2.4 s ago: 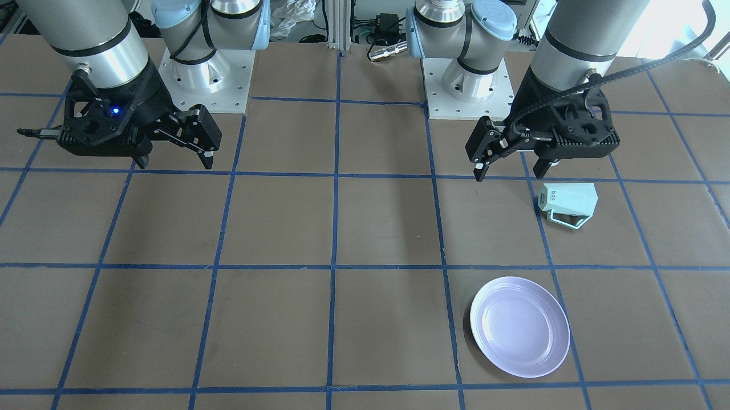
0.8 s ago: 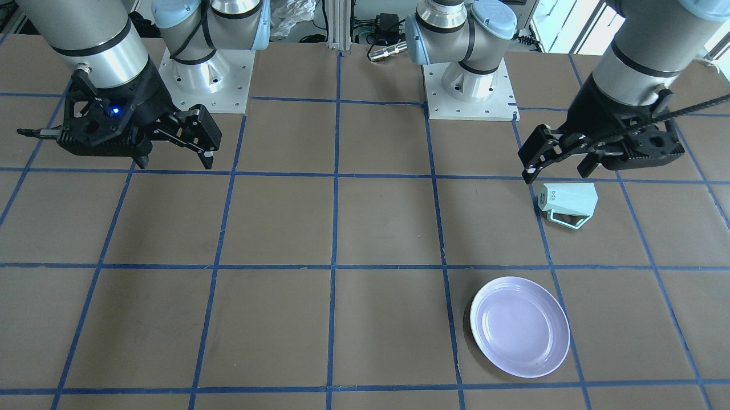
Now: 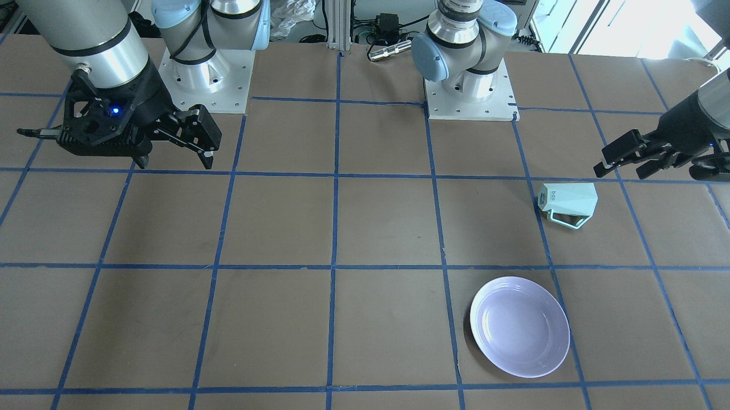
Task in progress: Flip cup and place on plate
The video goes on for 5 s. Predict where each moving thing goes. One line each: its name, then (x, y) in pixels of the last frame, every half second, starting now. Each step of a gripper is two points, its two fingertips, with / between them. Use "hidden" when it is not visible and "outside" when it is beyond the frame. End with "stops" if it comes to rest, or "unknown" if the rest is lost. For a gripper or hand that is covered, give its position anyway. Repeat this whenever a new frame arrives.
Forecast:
mint green faceted cup: (568, 203) (568, 203) (568, 203) (568, 203) (568, 203) (568, 202) (569, 197) (580, 192) (589, 196) (585, 210) (581, 224)
robot's left gripper: (636, 175)/(597, 174) (631, 175)/(604, 169) (621, 182)/(602, 175) (608, 193)/(594, 184) (588, 194)/(578, 181) (576, 192)/(570, 180) (566, 185)/(565, 182) (575, 178)/(574, 177) (591, 176)/(590, 175) (585, 182)/(583, 181) (569, 207)/(567, 207)

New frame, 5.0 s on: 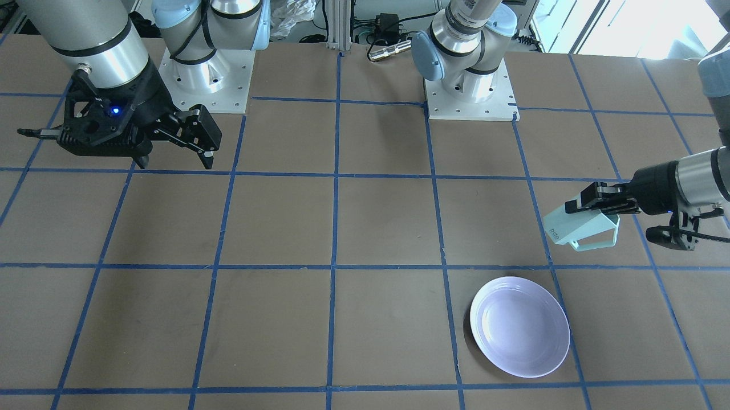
mint green faceted cup: (581, 226) (568, 253) (555, 281) (543, 309) (536, 313) (530, 315) stops
robot's left gripper: (568, 210)/(566, 209) (561, 242)/(558, 241) (544, 262)/(541, 261) (532, 283)/(528, 281) (521, 296)/(518, 295) (516, 300)/(513, 298) (514, 301)/(511, 299) (518, 305)/(505, 297) (535, 305)/(493, 280) (536, 254)/(488, 232) (528, 188)/(474, 176)

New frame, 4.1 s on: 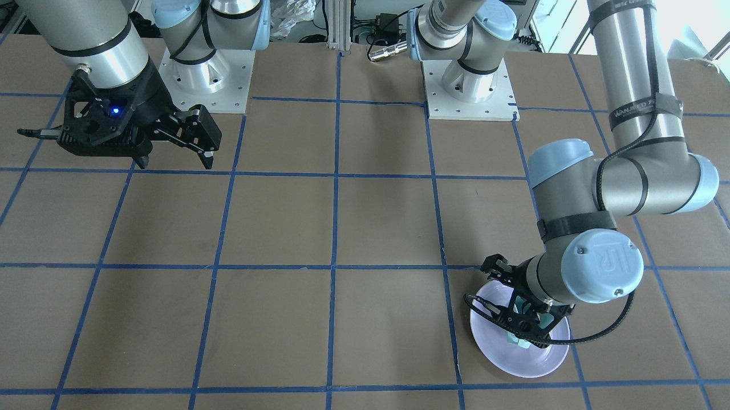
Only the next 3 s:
robot's left gripper: (535, 301)/(493, 276) (536, 246)/(488, 224) (525, 181)/(471, 171) (513, 145)/(461, 146) (517, 153)/(465, 159) (520, 158)/(468, 165) (522, 161)/(468, 166)

